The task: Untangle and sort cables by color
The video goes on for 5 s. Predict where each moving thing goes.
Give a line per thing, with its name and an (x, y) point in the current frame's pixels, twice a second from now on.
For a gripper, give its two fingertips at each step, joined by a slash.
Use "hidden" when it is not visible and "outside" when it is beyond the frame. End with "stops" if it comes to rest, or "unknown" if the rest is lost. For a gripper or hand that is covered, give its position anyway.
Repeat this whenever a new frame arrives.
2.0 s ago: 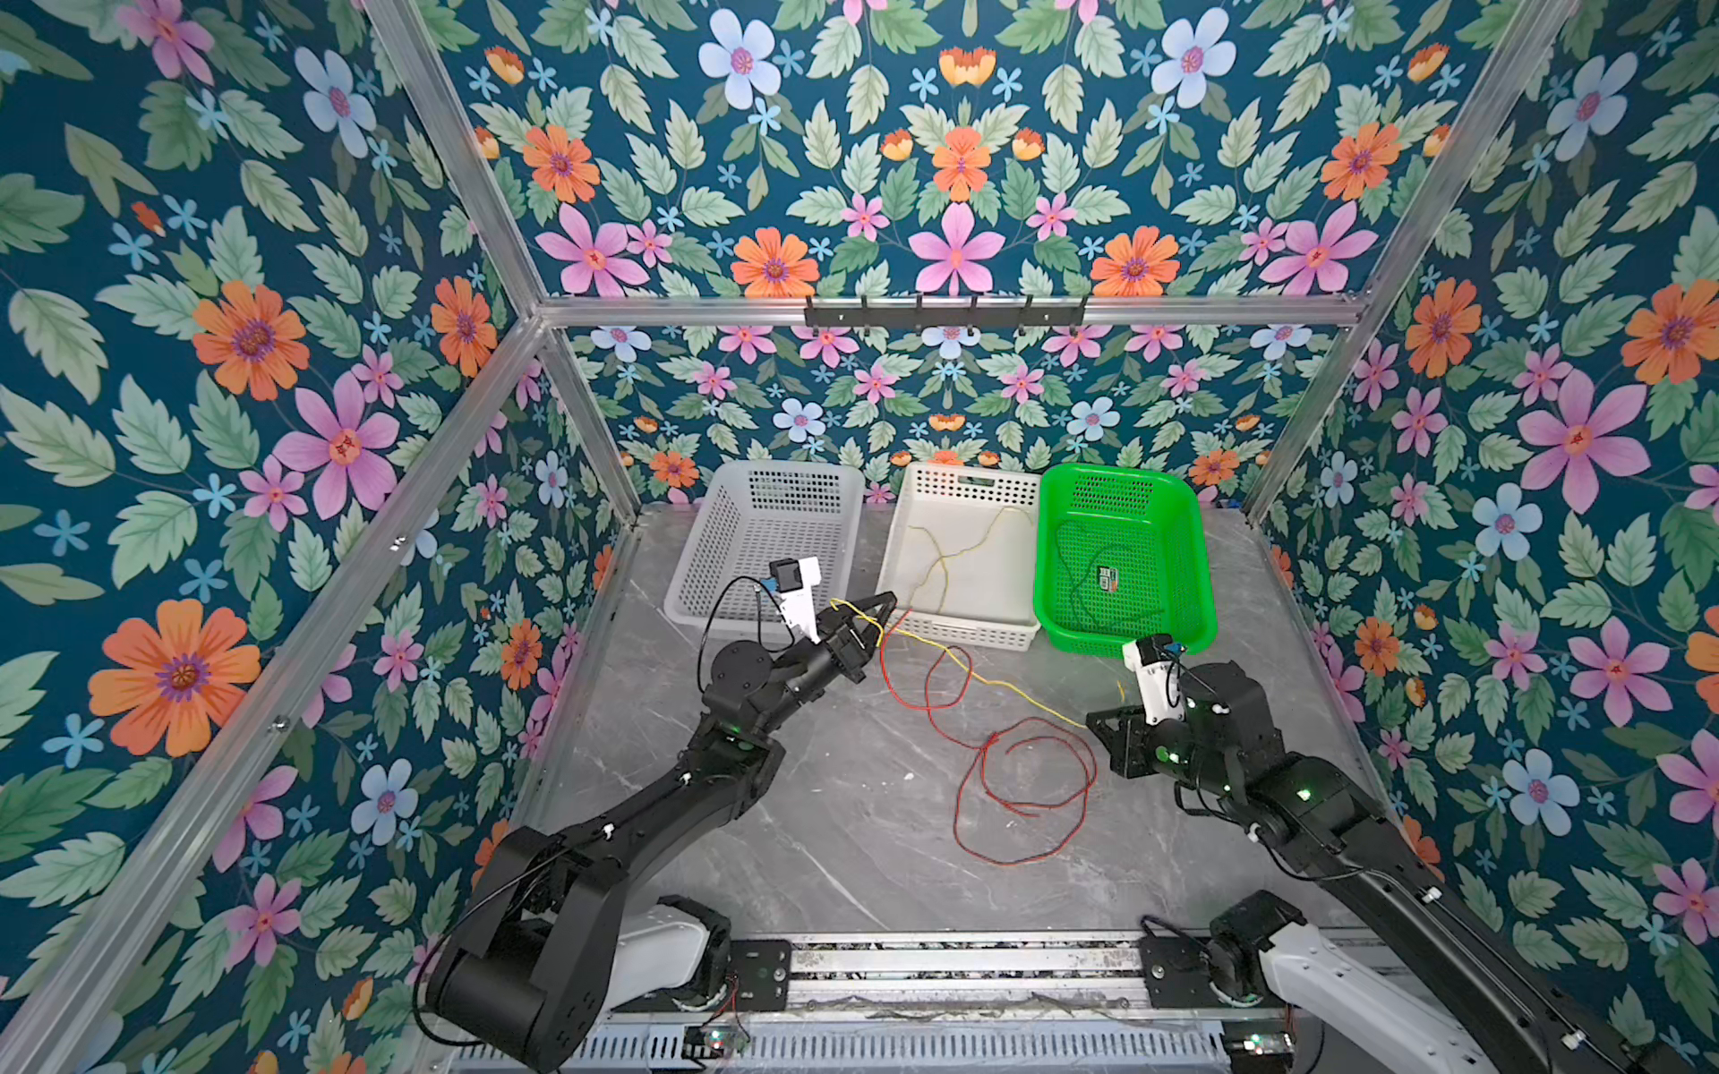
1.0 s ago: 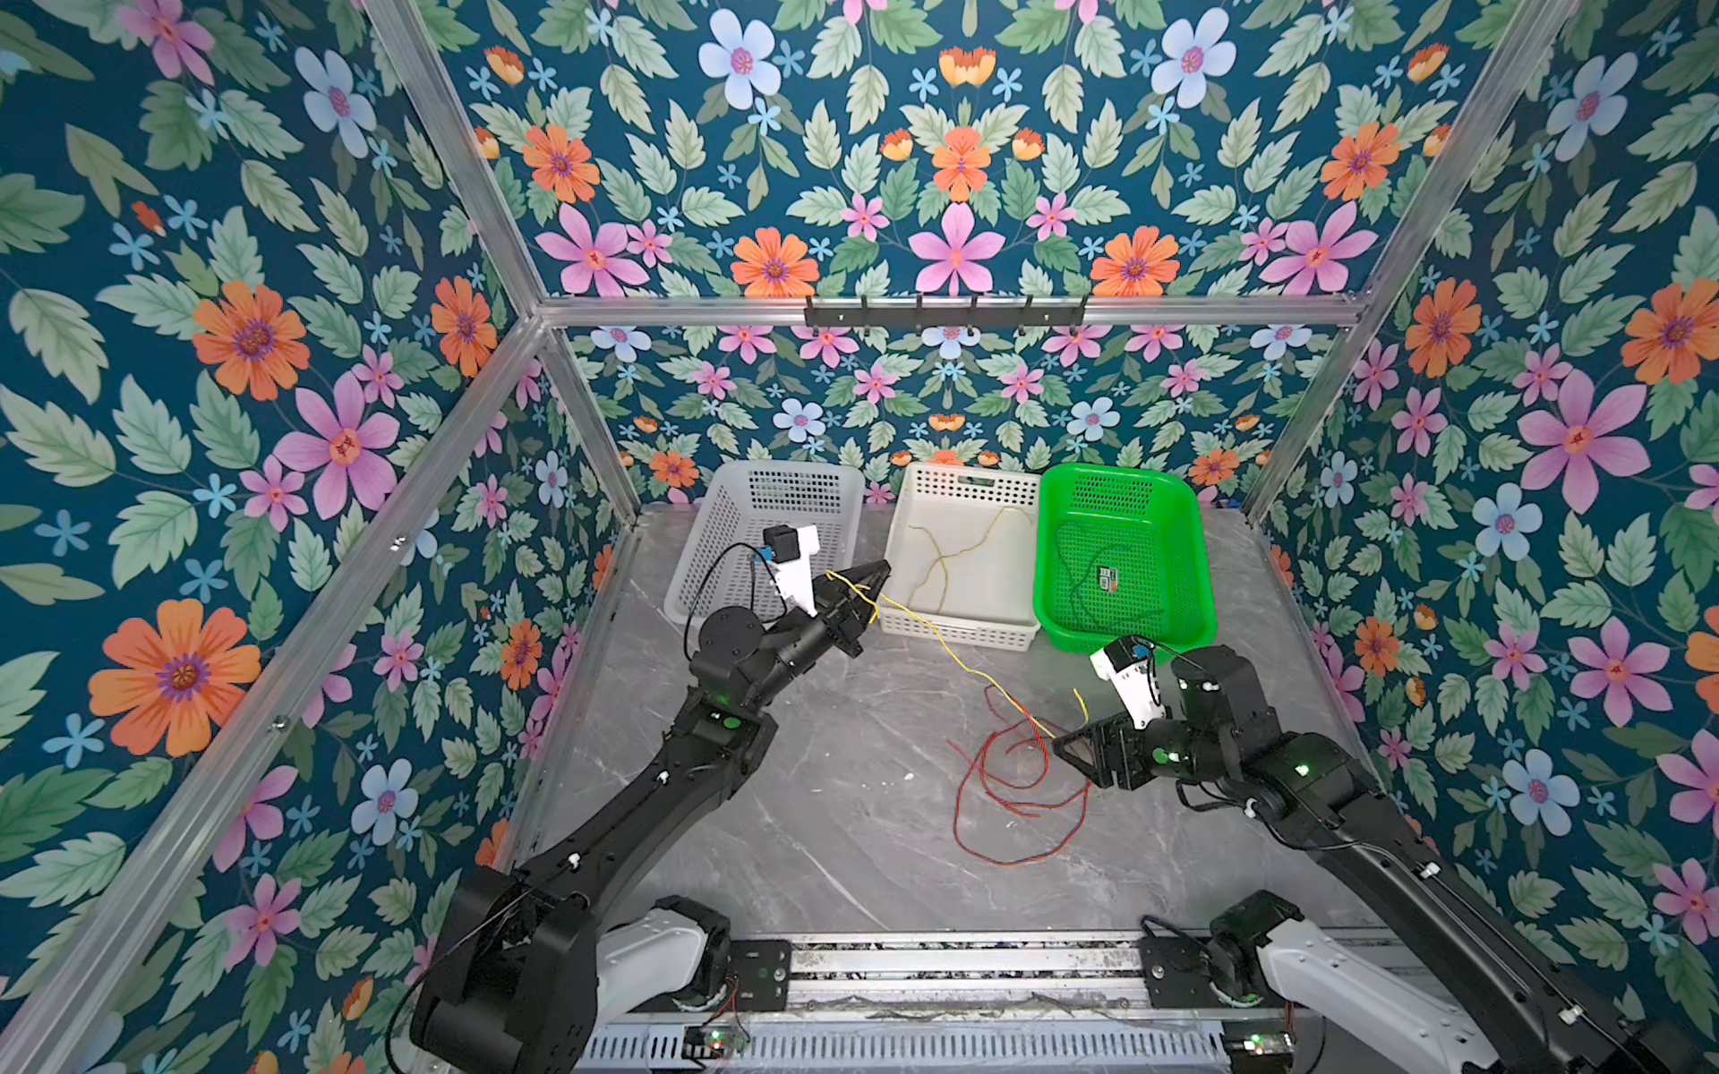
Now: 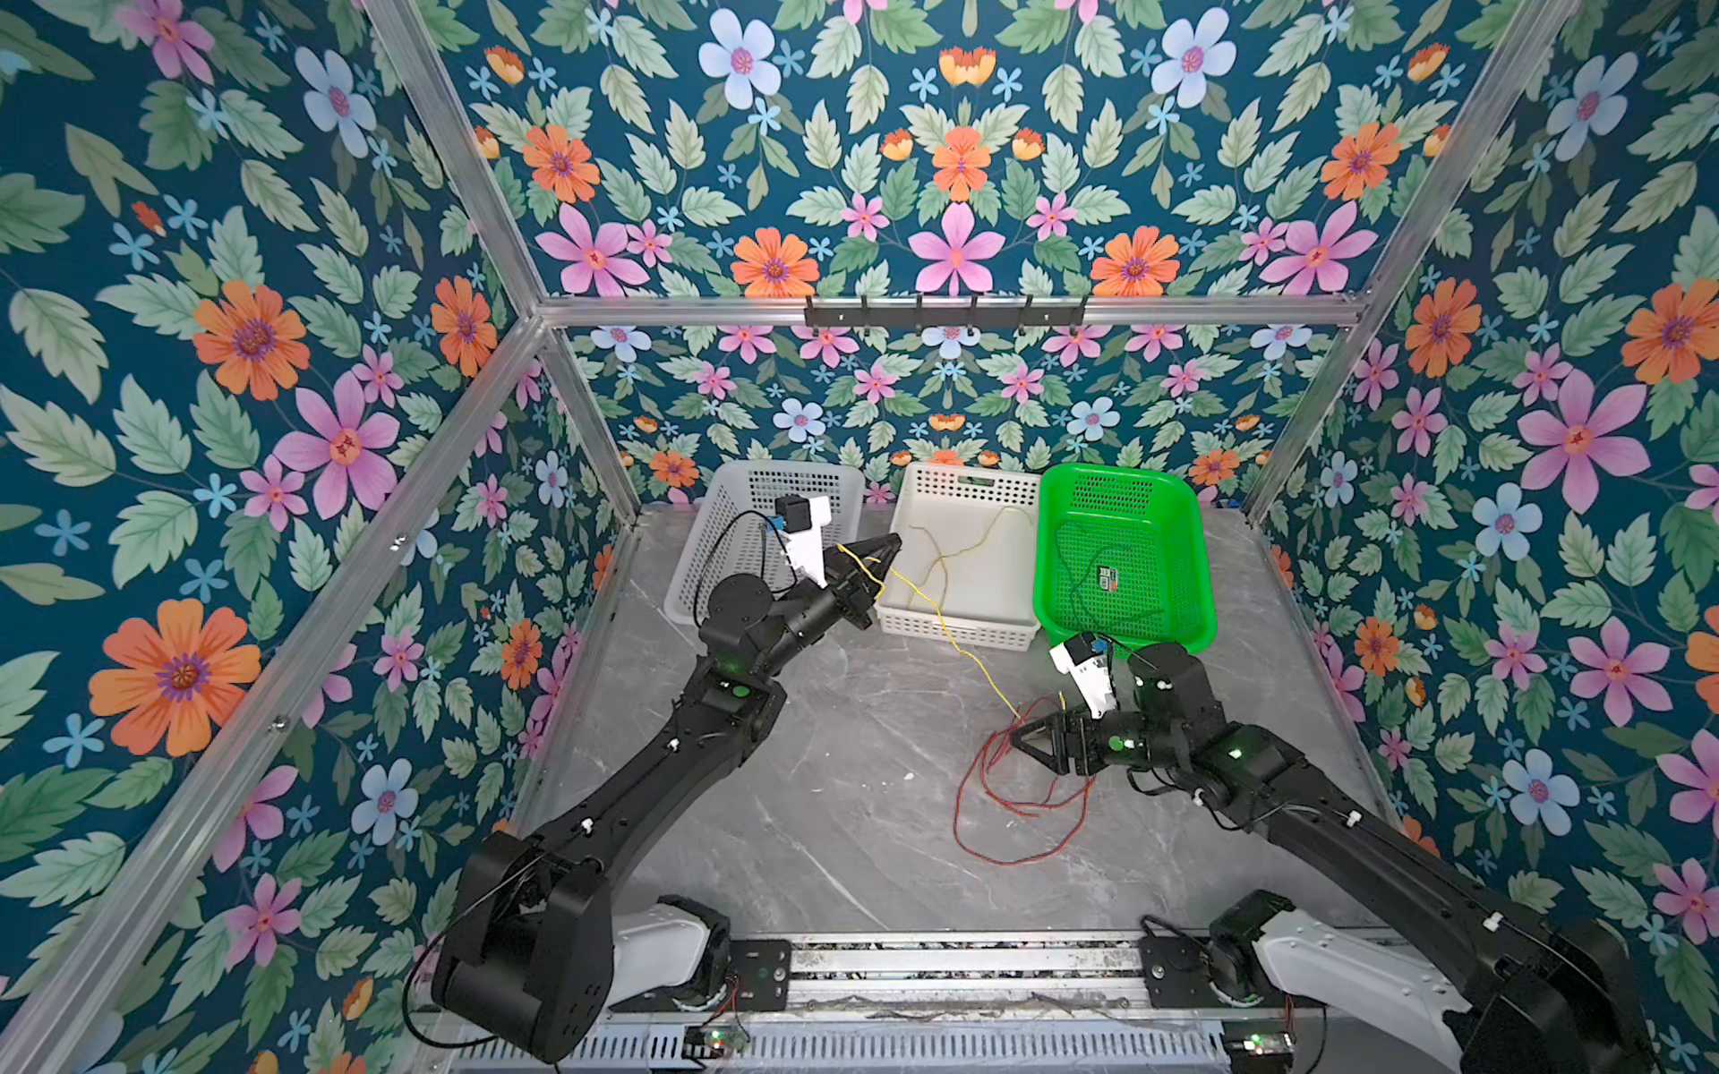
yellow cable: (951, 634) (942, 617) (940, 612) (947, 608) (948, 584) (931, 525) (901, 464) (885, 468) (929, 518) (952, 535) (969, 539)
red cable: (1021, 754) (1003, 753) (988, 765) (1014, 758) (1012, 736) (1015, 687) (1033, 669) (1015, 744) stops
robot's left gripper: (897, 538)/(898, 539) (890, 482)/(891, 483) (895, 488)/(896, 489) (904, 490)/(905, 491) (904, 483)/(905, 483) (876, 385)/(878, 386) (819, 309)/(821, 309) (781, 318)/(783, 319) (849, 395)/(851, 395) (882, 441)/(884, 441) (918, 455)/(919, 455)
robot's right gripper: (1011, 737)/(1036, 728) (1041, 739)/(1072, 736) (1043, 730)/(1073, 716) (1017, 723)/(1042, 703) (1016, 708)/(1017, 708) (1047, 747)/(1048, 747) (1053, 756)/(1055, 756) stops

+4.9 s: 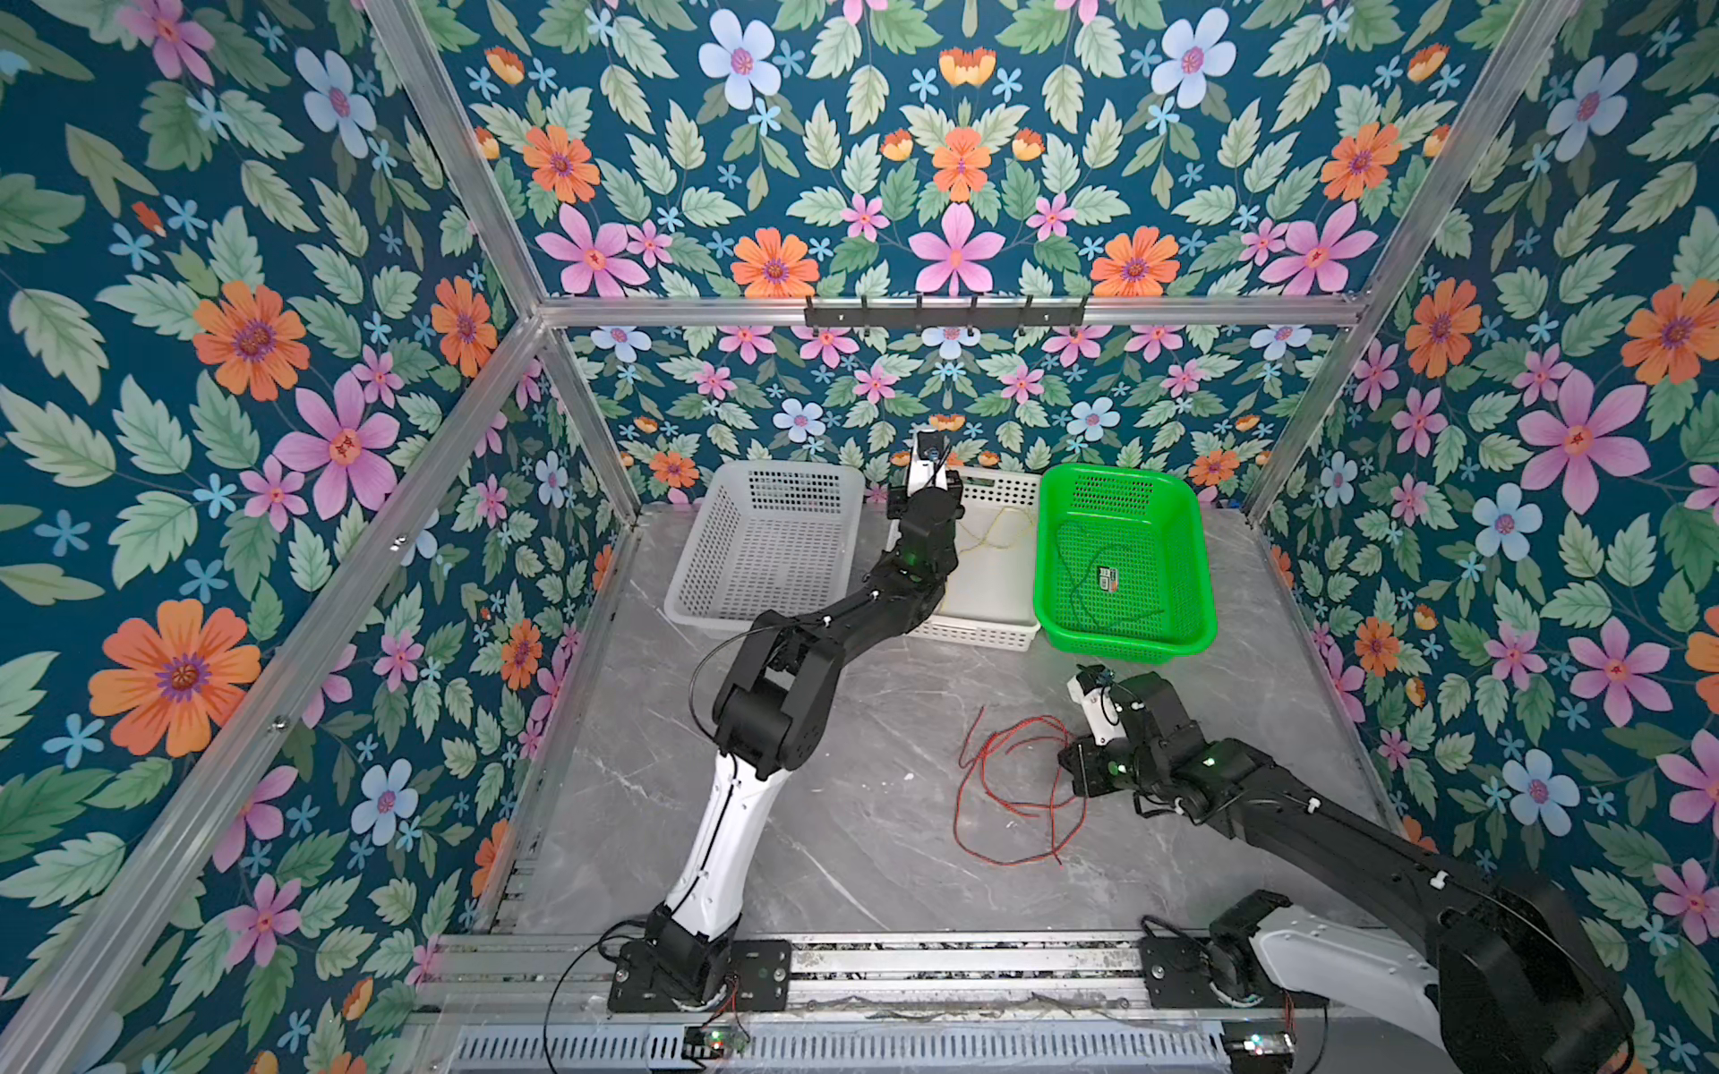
red cable: (1015, 752) (1015, 752) (1015, 749) (1022, 719) (1023, 708) (1025, 704) (1028, 698) (930, 601) (794, 527) (787, 556) (779, 581)
robot's left gripper: (914, 450)/(916, 449) (896, 487)/(949, 493) (872, 501)/(943, 513) (937, 598)/(990, 635) (959, 600)/(1004, 649) (989, 627)/(1025, 687) (1005, 660)/(1010, 669) (931, 586)/(933, 587) (762, 491)/(764, 491) (762, 514)/(770, 513) (752, 508)/(805, 505)
robot's right gripper: (1060, 759)/(1061, 759) (1058, 758)/(1059, 757) (1058, 753)/(1059, 753) (1058, 708)/(1058, 708) (1053, 694)/(1054, 694) (1050, 689)/(1051, 689) (1050, 685)/(1051, 685) (1038, 704)/(1068, 698) (1047, 735)/(1078, 730) (1054, 750)/(1085, 746) (1022, 772)/(1050, 764)

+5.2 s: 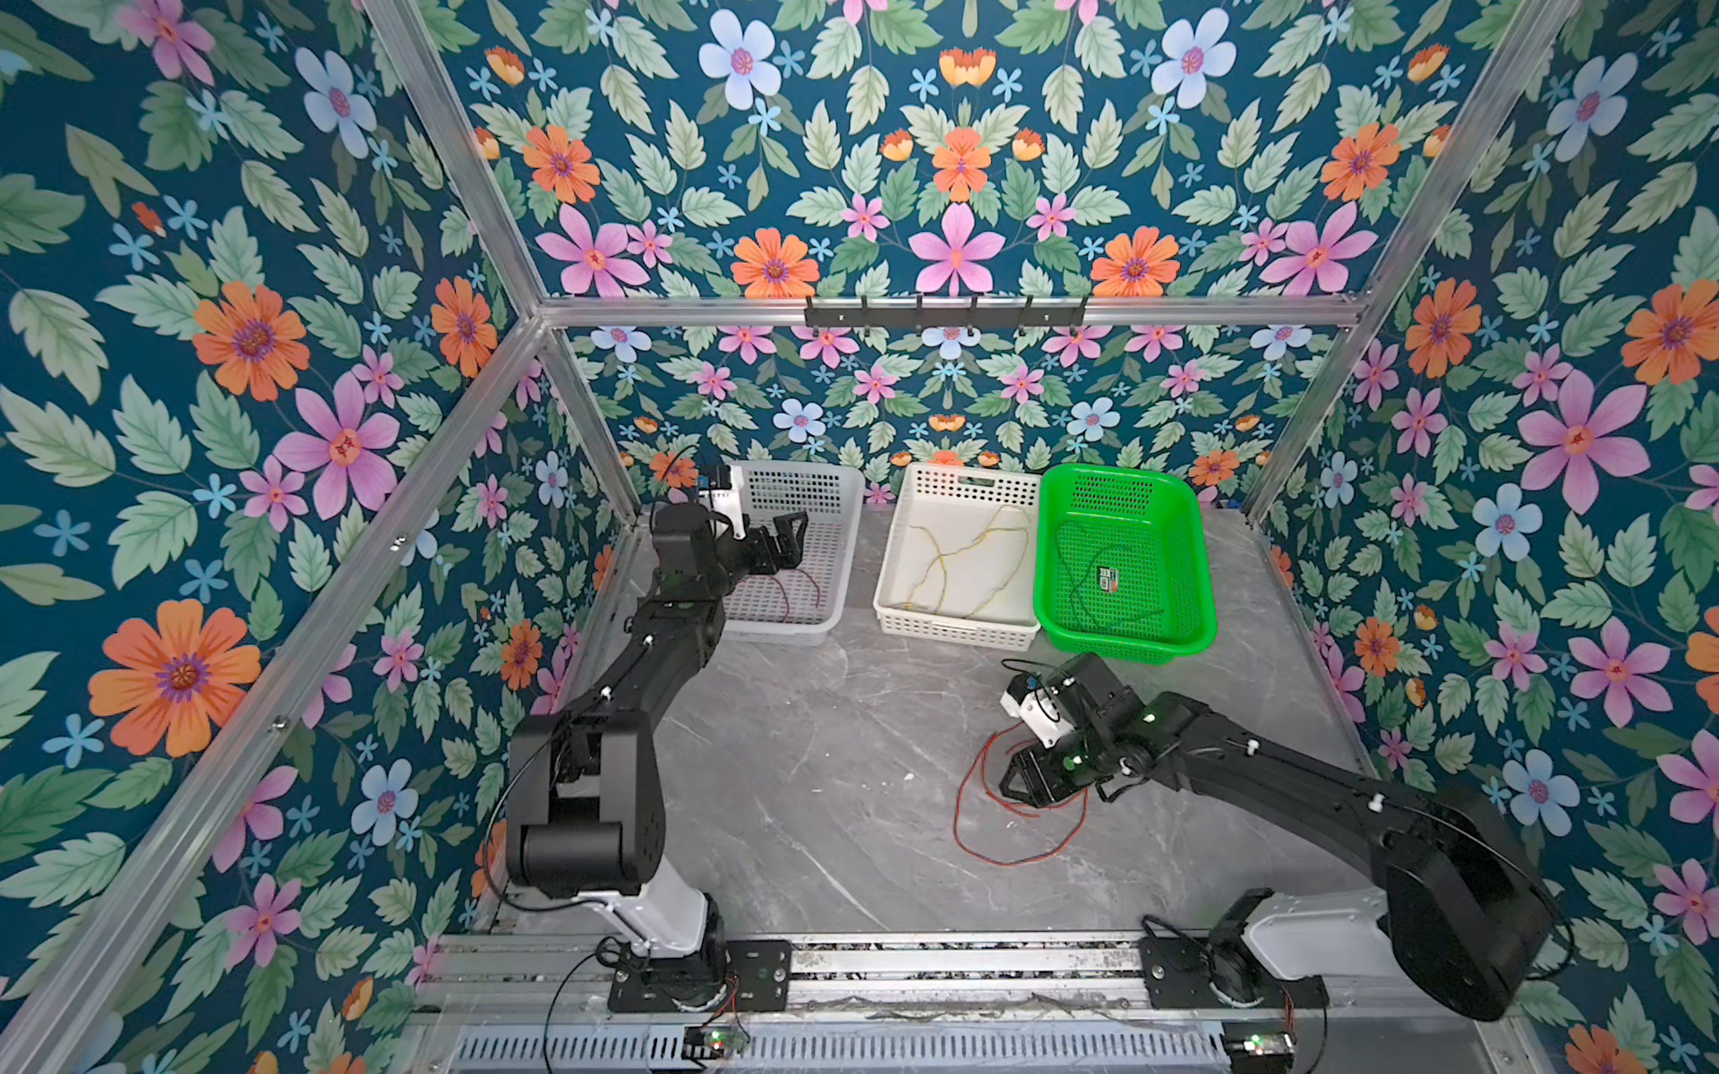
red cable: (1034, 768) (1038, 770) (1034, 769) (1023, 765) (1014, 747) (1013, 737) (1018, 731) (1030, 727) stops
robot's left gripper: (749, 517)/(804, 515) (749, 567)/(805, 567) (752, 571)/(808, 572) (791, 572)/(844, 580) (894, 609)/(935, 635) (950, 620)/(982, 662) (977, 618)/(1002, 664) (999, 642)/(1013, 676) (1018, 653)/(1025, 679) stops
robot's right gripper: (1003, 790)/(1029, 777) (995, 814)/(1020, 797) (1018, 806)/(1019, 805) (989, 773)/(989, 773) (991, 741)/(992, 740) (998, 734)/(998, 734) (1005, 723)/(1005, 723) (1018, 715)/(1019, 714) (1018, 717)/(1019, 716) (1024, 719)/(1025, 719) (1032, 719)/(1033, 718)

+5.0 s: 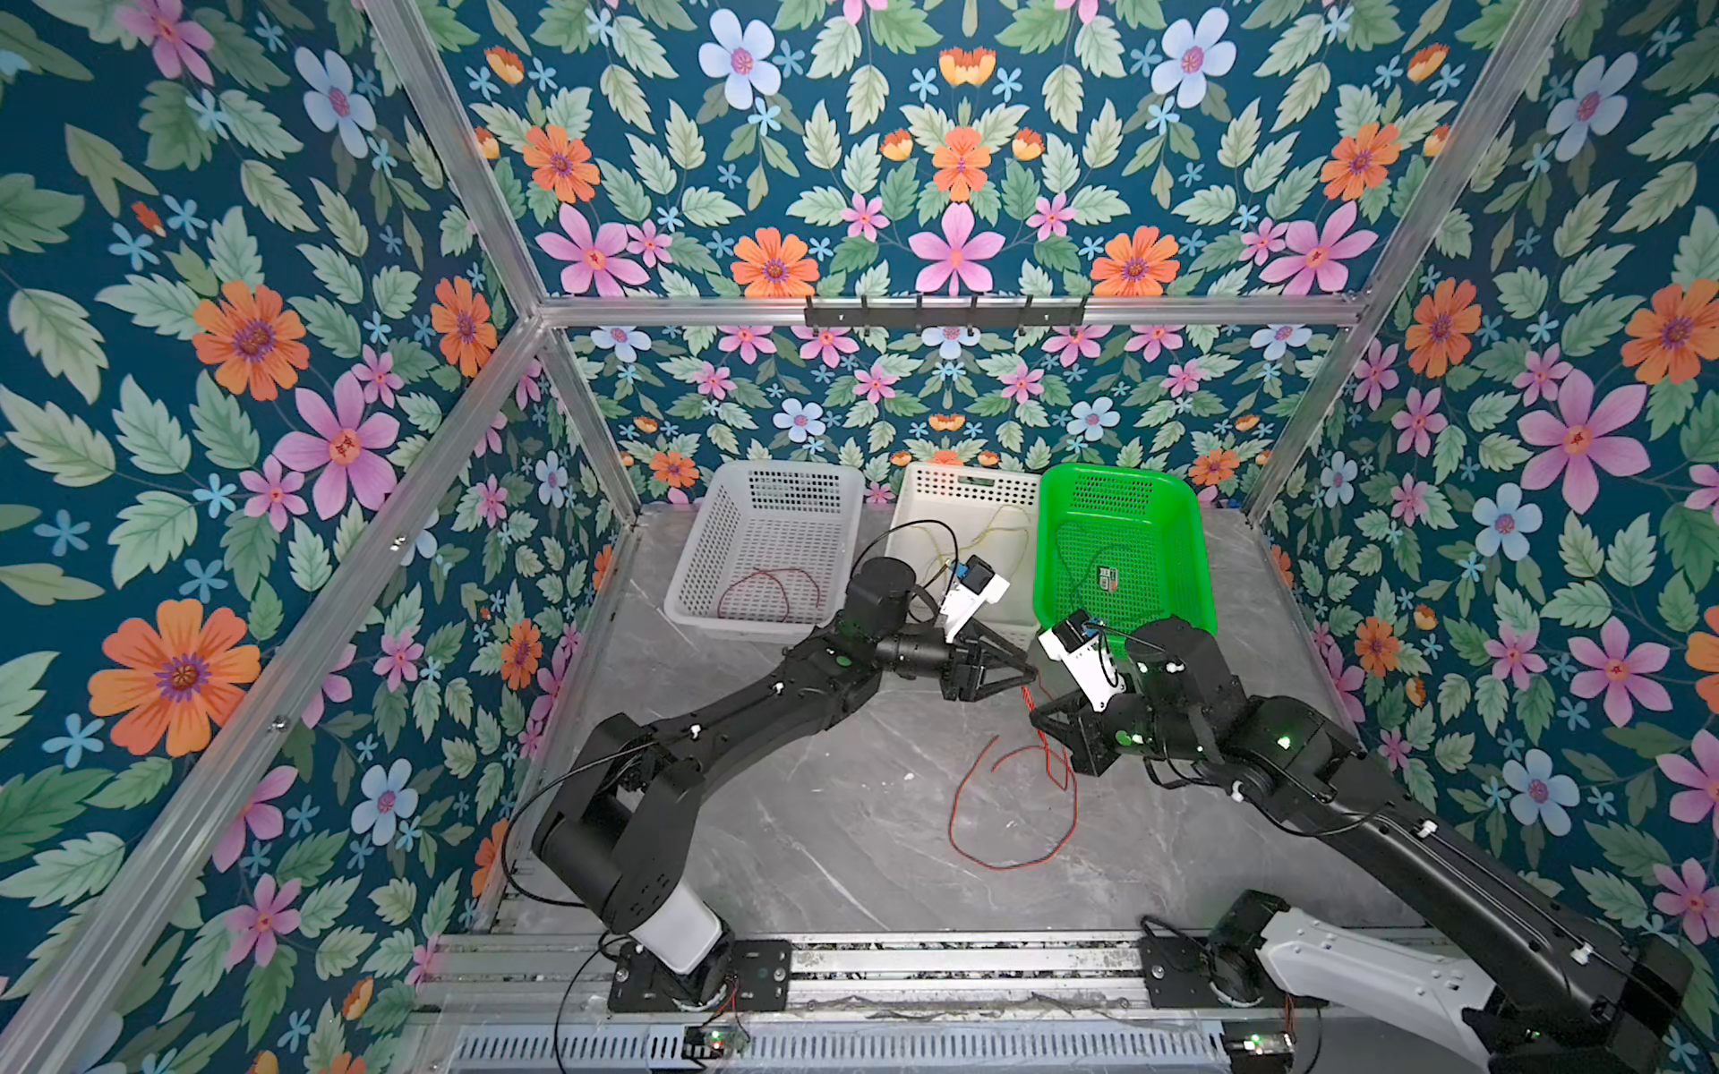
red cable: (1042, 728) (1044, 724) (1046, 722) (1043, 701) (982, 663) (888, 623) (793, 583) stops
robot's left gripper: (1027, 658)/(1036, 675) (1044, 677)/(1049, 689) (1049, 681)/(1049, 683) (1041, 658)/(1041, 659) (1000, 617)/(1000, 618) (837, 514)/(838, 515) (759, 484)/(761, 484) (764, 532)/(789, 532) (775, 529)/(827, 536) (906, 672)/(958, 703) (936, 731)/(985, 767)
robot's right gripper: (1032, 719)/(1033, 718) (1032, 719)/(1033, 718) (1033, 720)/(1034, 719) (1039, 746)/(1047, 740) (1047, 765)/(1062, 754) (1046, 763)/(1062, 753) (1044, 766)/(1060, 756) (1043, 762)/(1058, 752) (1026, 767)/(1044, 756) (1038, 751)/(1074, 743) (1046, 752)/(1108, 746)

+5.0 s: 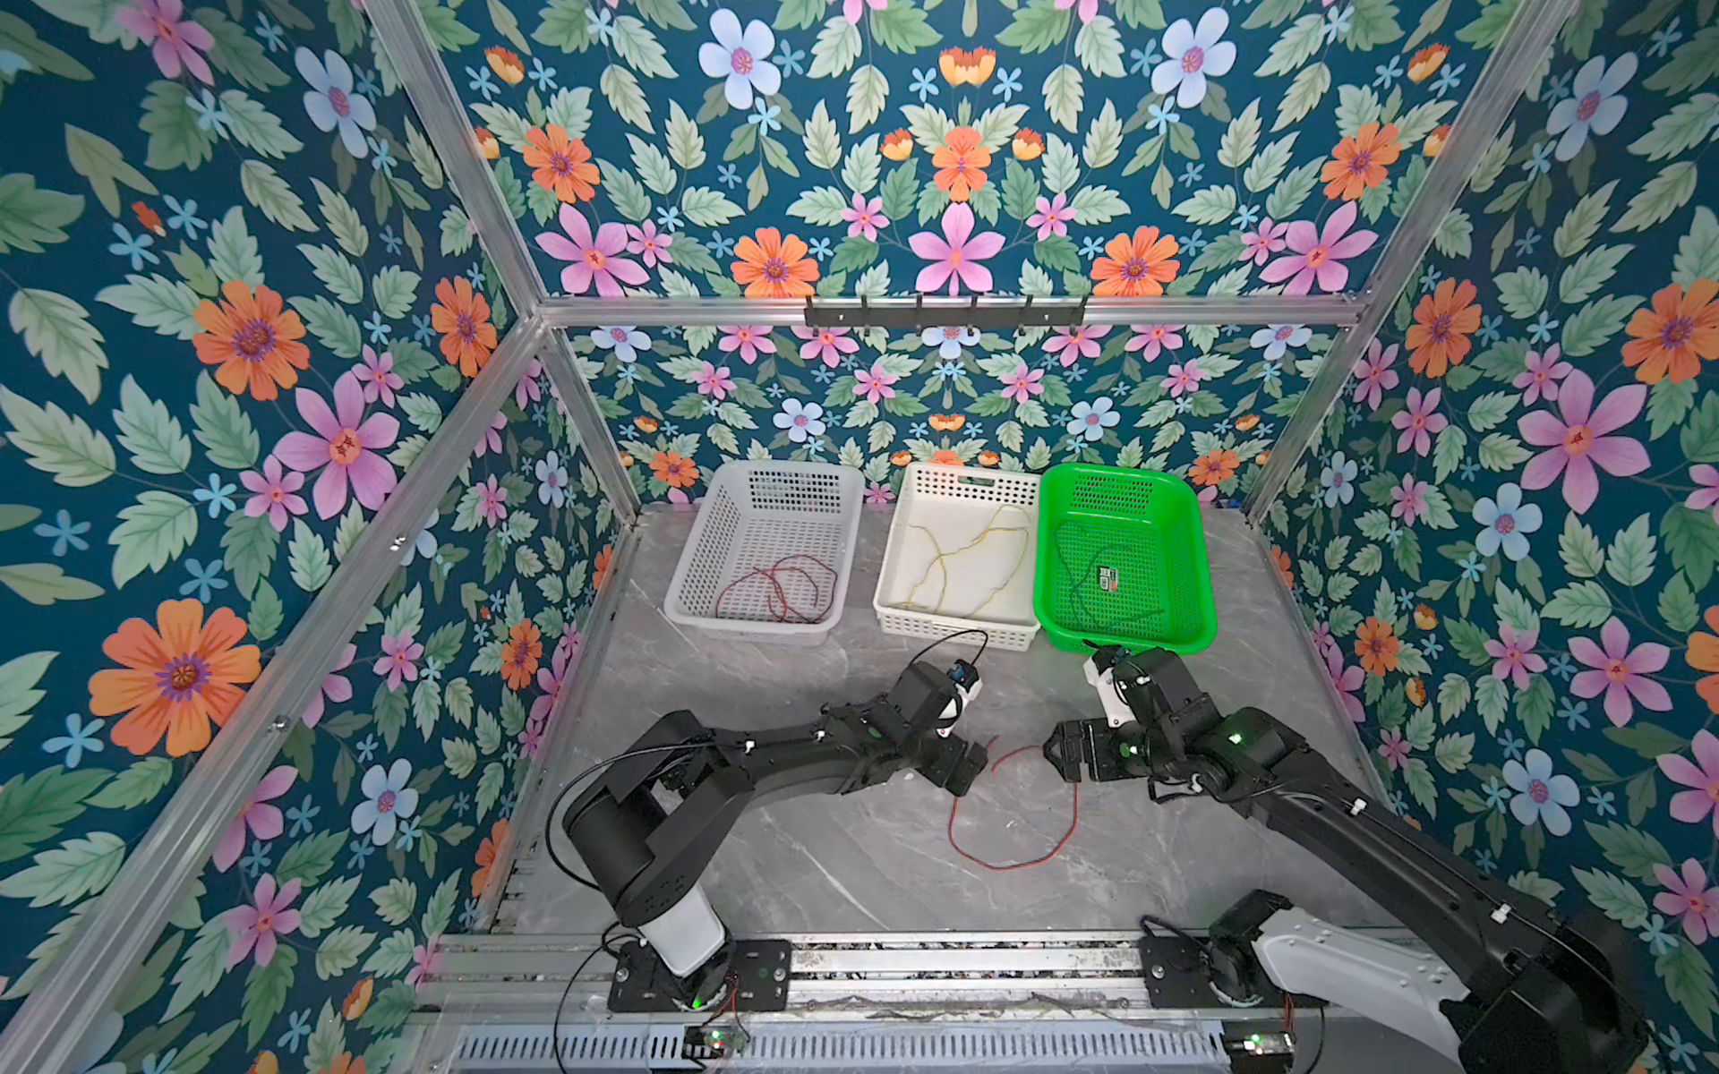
red cable: (1013, 805) (1013, 805) (1009, 807) (1004, 811) (1002, 814) (1002, 814) (1001, 812) (995, 812) (987, 804) (987, 777) (984, 723)
robot's left gripper: (936, 732)/(986, 768) (956, 764)/(984, 788) (969, 774)/(971, 776) (957, 750)/(958, 751) (922, 756)/(959, 786) (923, 780)/(961, 808) (936, 786)/(953, 799) (943, 792)/(945, 794) (949, 759)/(950, 759) (954, 718)/(956, 719) (993, 667)/(994, 668)
robot's right gripper: (1047, 752)/(1108, 746) (1048, 752)/(1109, 748) (1050, 752)/(1110, 748) (1048, 756)/(1105, 750) (1045, 758)/(1100, 750) (1041, 757)/(1095, 750) (1045, 763)/(1099, 756) (1045, 763)/(1100, 756) (1046, 764)/(1101, 757) (1009, 774)/(1043, 753) (959, 748)/(984, 719)

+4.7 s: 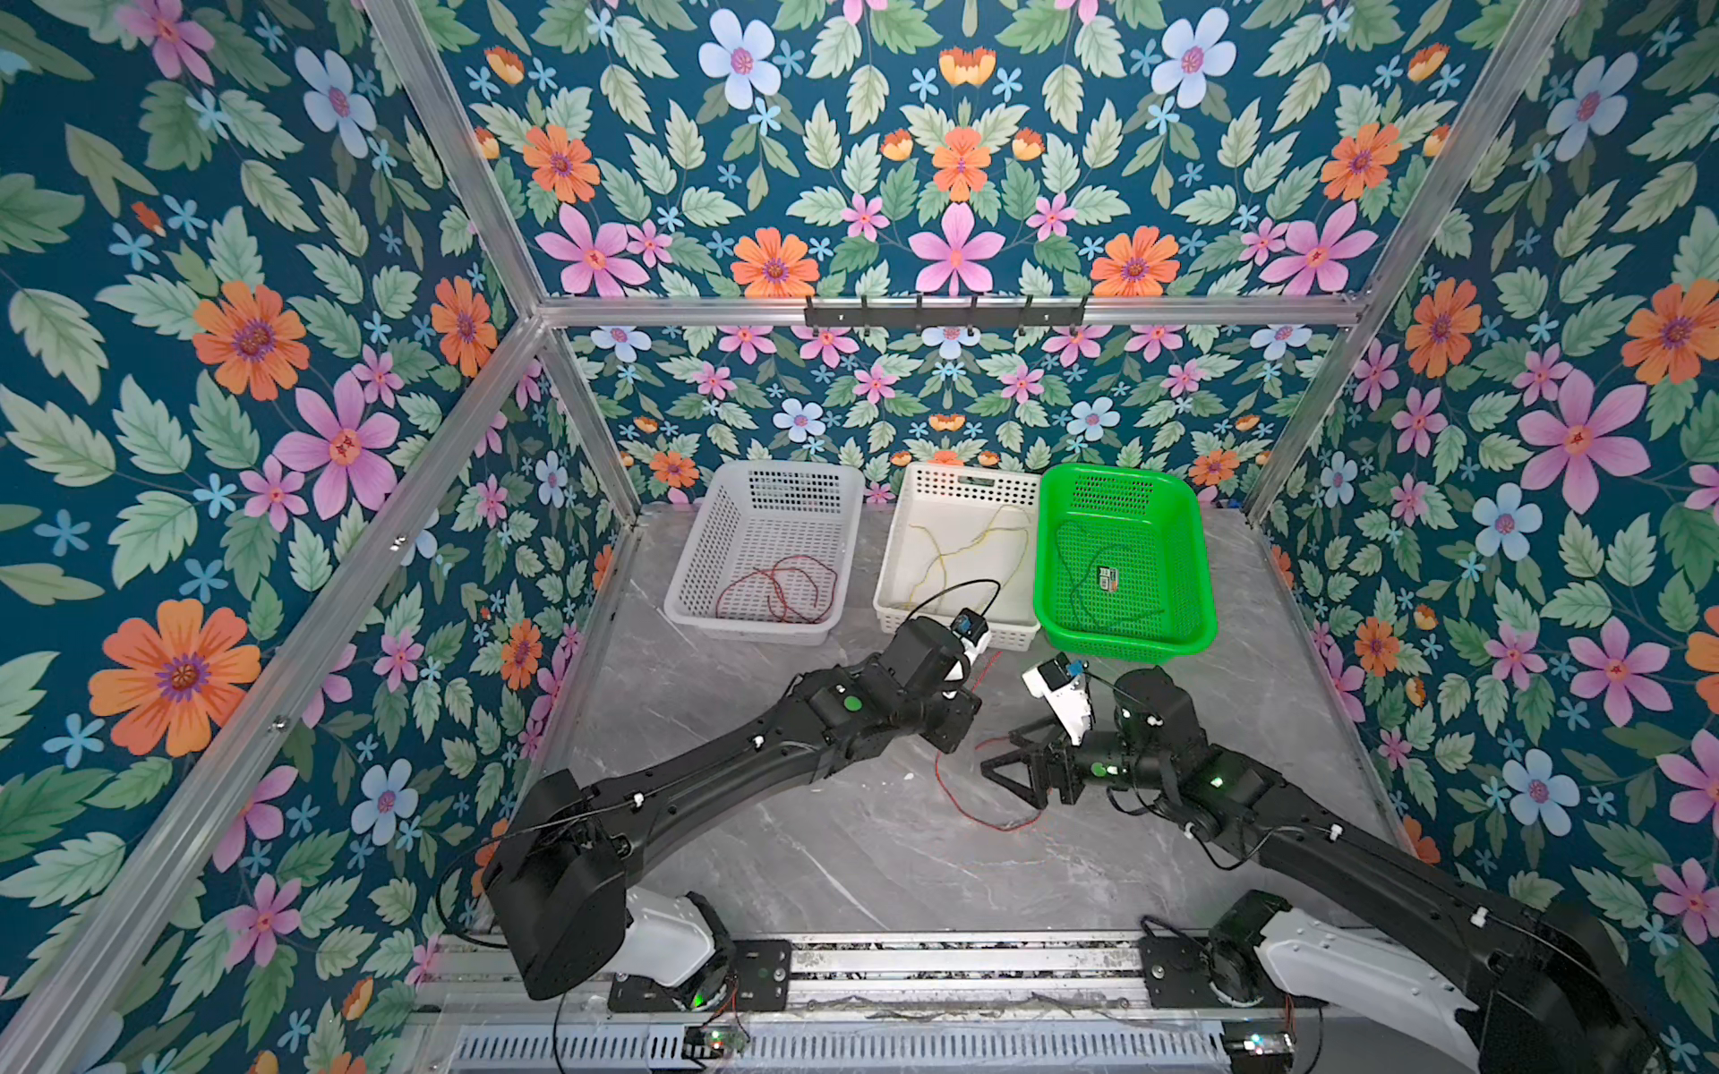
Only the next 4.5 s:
red cable: (988, 768) (981, 693) (937, 620) (835, 518) (749, 526) (768, 545) (770, 560) stops
robot's left gripper: (968, 703)/(969, 703) (999, 636)/(1000, 637) (944, 530)/(945, 531) (821, 423)/(823, 423) (701, 402)/(703, 402) (722, 459)/(723, 459) (736, 488)/(747, 487) (708, 516)/(767, 511) (694, 663)/(758, 653) (676, 662)/(743, 652)
robot's right gripper: (982, 766)/(1009, 737) (948, 733)/(973, 710) (953, 747)/(968, 736) (962, 759)/(977, 749) (977, 765)/(993, 755) (979, 766)/(1001, 753) (984, 760)/(1024, 739) (1028, 712)/(1080, 696) (1141, 667)/(1208, 677) (1168, 666)/(1234, 682)

